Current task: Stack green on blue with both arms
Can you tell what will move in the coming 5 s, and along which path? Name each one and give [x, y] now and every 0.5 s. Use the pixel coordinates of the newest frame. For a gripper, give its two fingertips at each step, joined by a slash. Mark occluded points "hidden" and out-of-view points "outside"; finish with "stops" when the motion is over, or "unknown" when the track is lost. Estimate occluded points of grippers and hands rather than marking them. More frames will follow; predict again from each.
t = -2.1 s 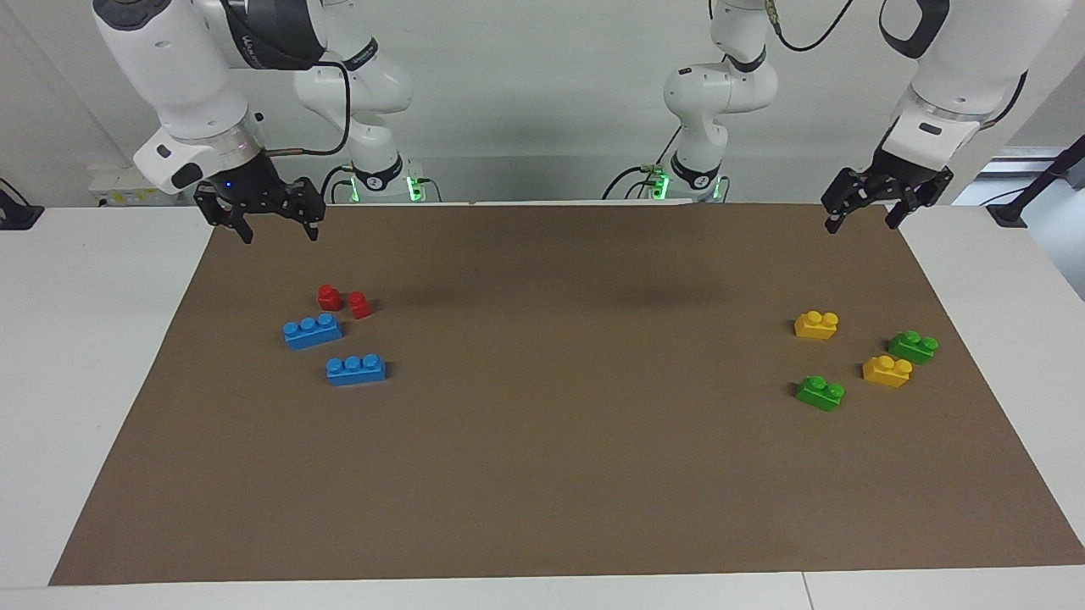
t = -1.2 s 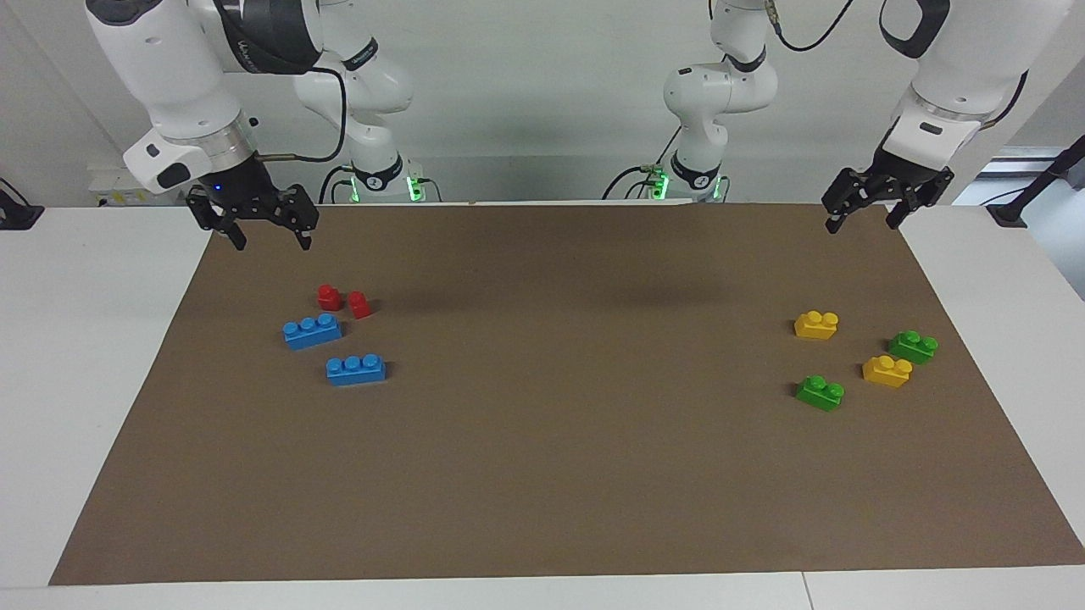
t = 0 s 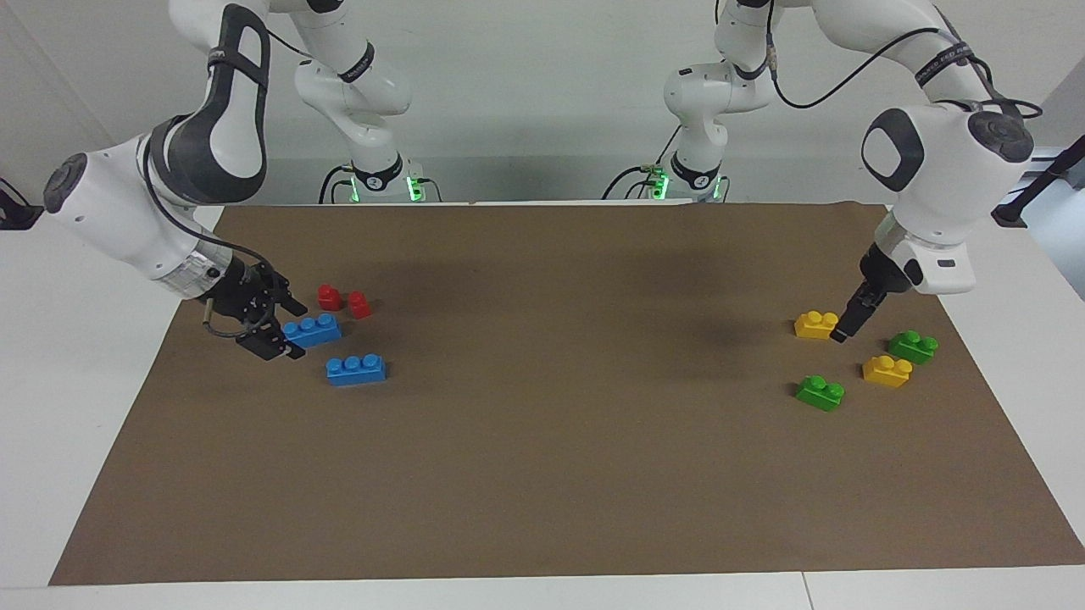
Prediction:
blue three-stud brick: [356, 369] [356, 369] [356, 369] [356, 369] [356, 369] [356, 369] [402, 365] [510, 346] [552, 341] [574, 341] [571, 344]
green two-stud brick: [820, 393] [820, 393] [820, 393] [820, 393] [820, 393] [816, 399] [821, 377] [796, 331] [741, 316] [679, 310] [622, 313]
robot's left gripper: [840, 336]/[861, 304] [850, 384]/[857, 348] [850, 411]/[850, 372] [840, 424]/[839, 386] [834, 422]/[834, 388] [829, 415]/[829, 401] [835, 397]/[836, 382] [814, 347]/[814, 331] [753, 326]/[750, 310] [696, 322]/[691, 307] [636, 325]/[632, 311]
robot's right gripper: [304, 315]/[302, 354] [326, 330]/[325, 369] [332, 341]/[332, 381] [339, 350]/[337, 388] [344, 357]/[342, 386] [344, 366]/[344, 381] [377, 365]/[378, 381] [497, 342]/[499, 358] [556, 334]/[557, 348] stops

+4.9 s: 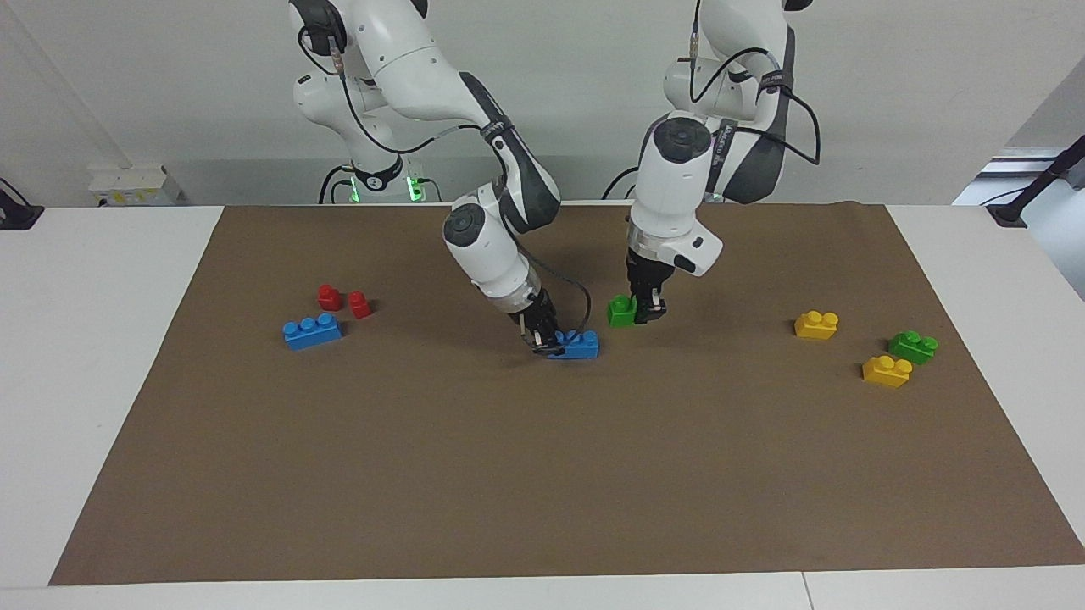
green two-stud brick: [626, 312] [597, 319] [584, 329] stops
robot's left gripper: [642, 323]/[637, 309] [611, 331]/[607, 318] [598, 340]/[595, 328] [594, 343]/[591, 330] [596, 348]/[590, 324] [631, 351]/[622, 315] [692, 364]/[690, 326] [740, 357]/[757, 321] [783, 349]/[812, 318] [813, 328]/[862, 314] [814, 283]/[870, 279]
robot's right gripper: [561, 340]/[562, 353] [561, 340]/[561, 353] [560, 341]/[561, 354] [560, 341]/[561, 354] [560, 340]/[561, 355] [547, 333]/[546, 371] [472, 336]/[477, 376] [356, 300]/[383, 330] [278, 252]/[332, 256] [243, 245]/[304, 243] [240, 245]/[302, 244]

